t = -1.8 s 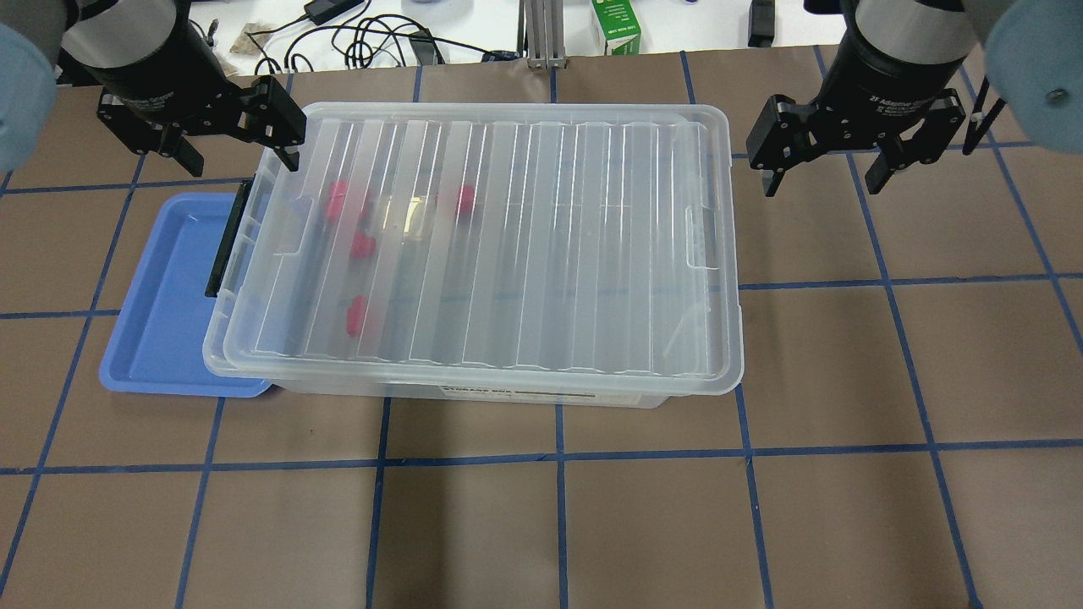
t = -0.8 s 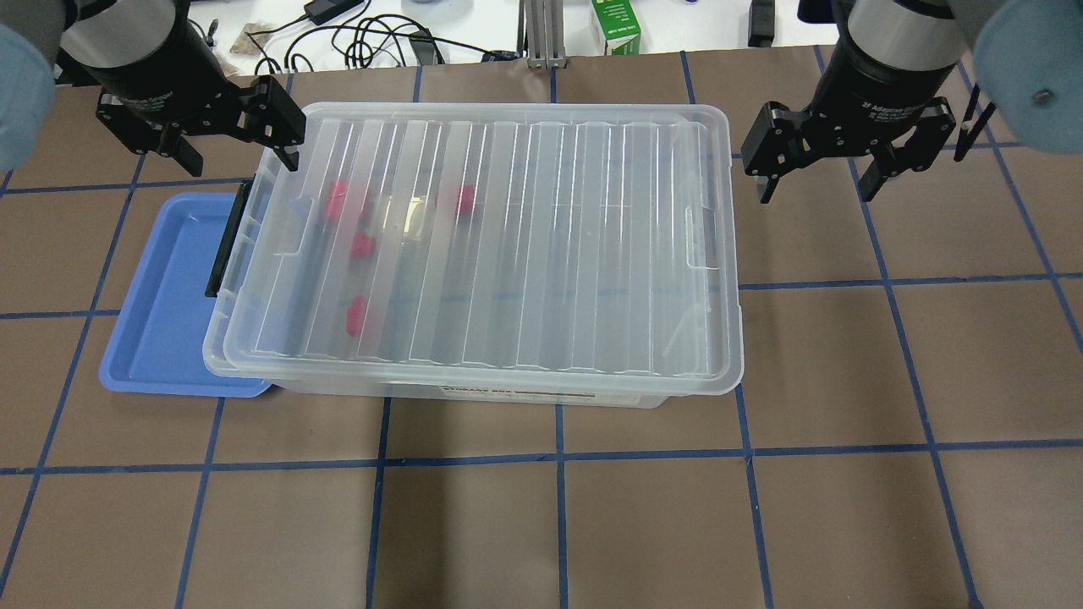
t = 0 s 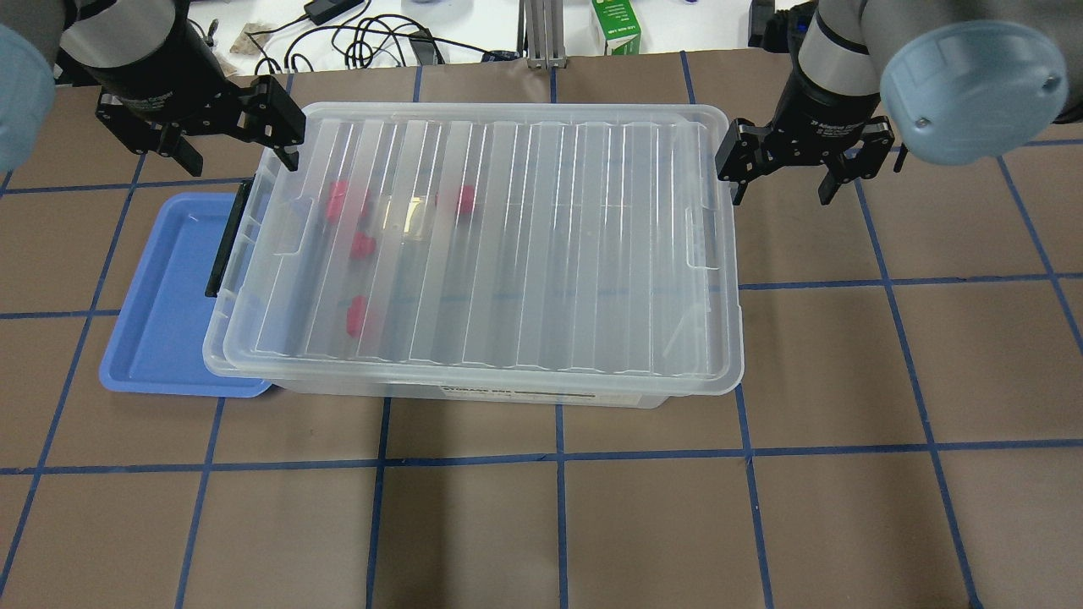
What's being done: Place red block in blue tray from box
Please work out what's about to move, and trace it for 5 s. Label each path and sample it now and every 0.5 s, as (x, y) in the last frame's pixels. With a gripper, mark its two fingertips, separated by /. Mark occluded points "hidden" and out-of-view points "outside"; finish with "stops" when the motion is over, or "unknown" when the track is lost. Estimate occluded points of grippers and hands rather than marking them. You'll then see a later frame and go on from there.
clear plastic lid: (487, 249) (487, 249) (487, 249) (487, 249) (513, 247) (538, 247) (558, 244) (584, 244) (601, 245) (615, 245) (623, 245)
robot's right gripper: (738, 199)/(818, 199) (723, 199)/(797, 199) (712, 199)/(782, 200) (715, 203)/(784, 203) (734, 197)/(804, 197) (757, 197)/(826, 195) (776, 193)/(845, 190) (803, 192)/(873, 187) (818, 192)/(888, 185) (833, 194)/(905, 185) (841, 194)/(913, 185)

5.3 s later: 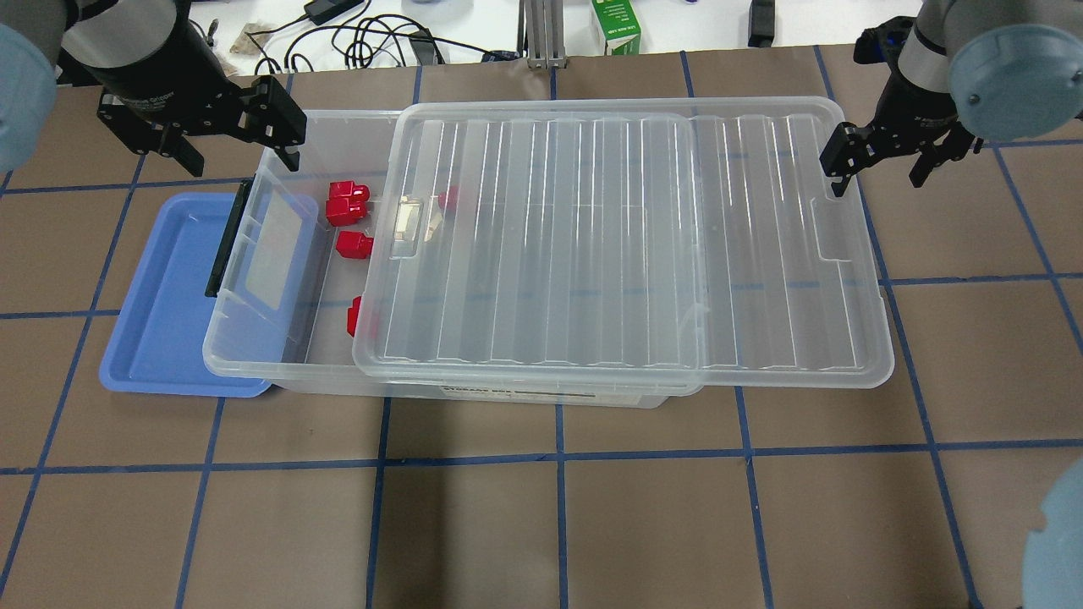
robot's left gripper: (205, 169)/(293, 164) (205, 169)/(293, 164) (218, 187)/(302, 183) (258, 238)/(331, 234) (278, 271)/(346, 267) (286, 279)/(351, 273) (295, 288)/(358, 278) (299, 296)/(361, 286) (305, 303)/(365, 293) (307, 309)/(367, 299) (311, 316)/(370, 306)
robot's right gripper: (839, 190)/(911, 181) (847, 158)/(923, 151) (882, 135)/(970, 126) (880, 157)/(968, 148) (854, 195)/(933, 189) (843, 205)/(917, 200) (841, 207)/(915, 202) (837, 212)/(910, 207) (836, 215)/(908, 210) (850, 213)/(922, 209) (855, 211)/(928, 206)

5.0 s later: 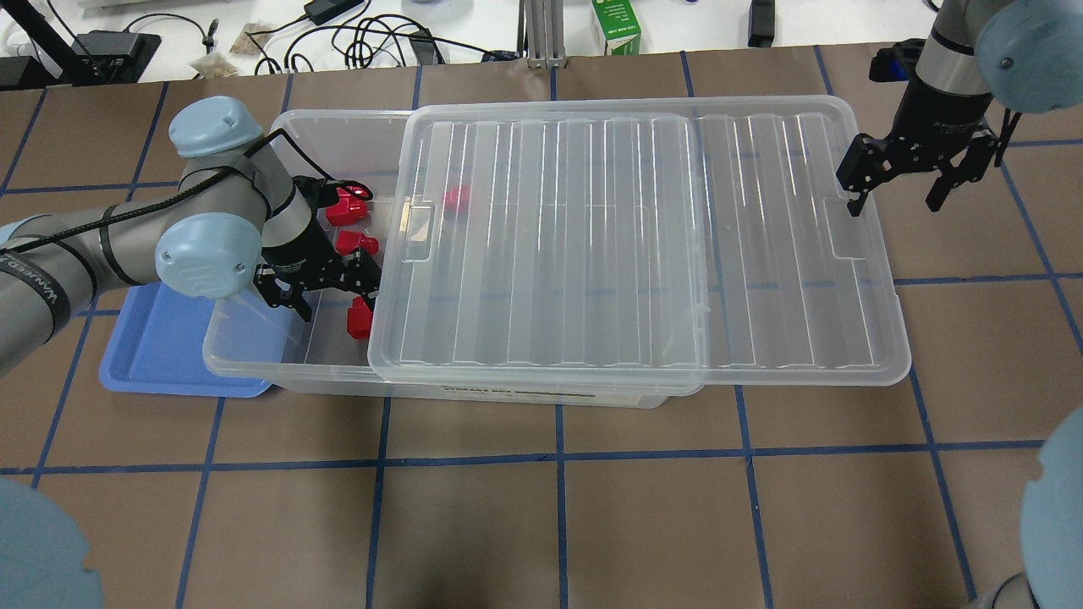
clear plastic lid: (638, 245) (643, 245) (645, 245) (645, 245) (645, 245) (645, 245) (645, 245) (645, 245) (645, 245) (628, 245) (589, 246)
red block: (360, 318) (360, 318) (360, 318) (360, 318) (356, 317) (341, 298) (302, 248) (242, 211) (167, 218) (172, 244) (185, 261)
robot's left gripper: (311, 316)/(370, 306) (314, 323)/(373, 311) (319, 330)/(377, 318) (329, 334)/(380, 323) (346, 334)/(372, 329) (339, 316)/(360, 312) (298, 258)/(322, 253) (229, 221)/(255, 217) (150, 231)/(173, 229) (159, 258)/(179, 257) (173, 276)/(192, 276)
robot's right gripper: (855, 211)/(928, 206) (861, 212)/(935, 205) (865, 204)/(939, 198) (887, 171)/(970, 165) (908, 150)/(1001, 146) (896, 169)/(987, 167) (897, 189)/(986, 189) (913, 210)/(995, 210) (901, 221)/(979, 222) (875, 223)/(952, 223) (836, 224)/(910, 220)

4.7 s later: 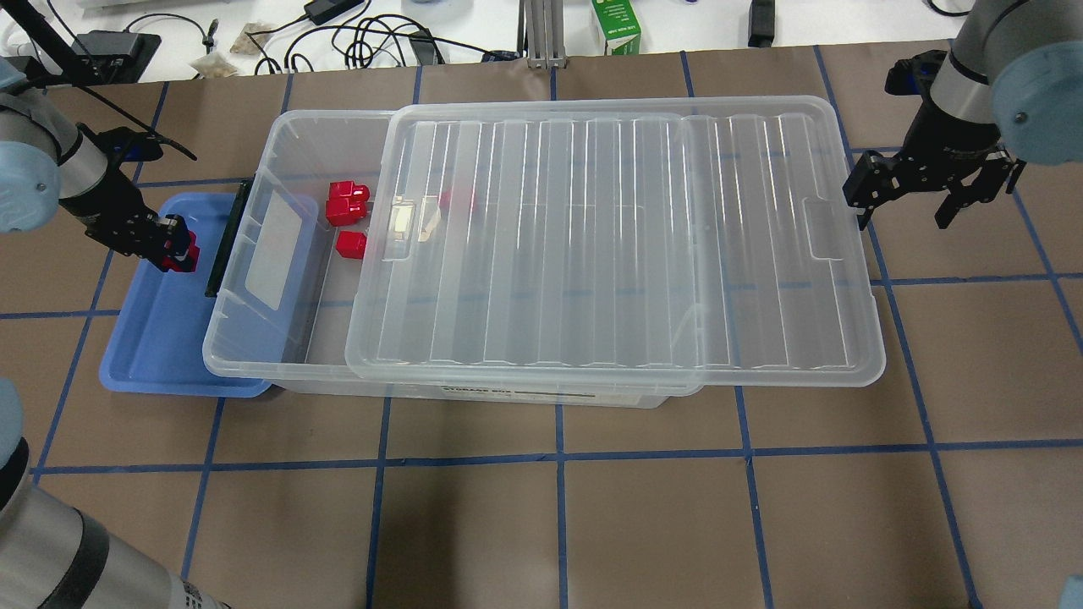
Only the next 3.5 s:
clear plastic lid: (614, 245) (569, 247) (537, 248) (508, 249) (482, 250) stops
red block: (181, 254) (189, 267) (194, 273) (200, 277) stops
robot's left gripper: (168, 267)/(187, 267) (176, 281)/(195, 281) (152, 272)/(198, 271) (121, 245)/(180, 246) (144, 213)/(212, 214) (218, 200)/(297, 205) (233, 191)/(318, 197) (211, 184)/(298, 180)
robot's right gripper: (860, 224)/(936, 222) (814, 226)/(888, 219) (768, 232)/(841, 225) (742, 237)/(814, 229) (729, 237)/(801, 232) (738, 210)/(814, 205) (752, 199)/(840, 196) (761, 208)/(853, 206)

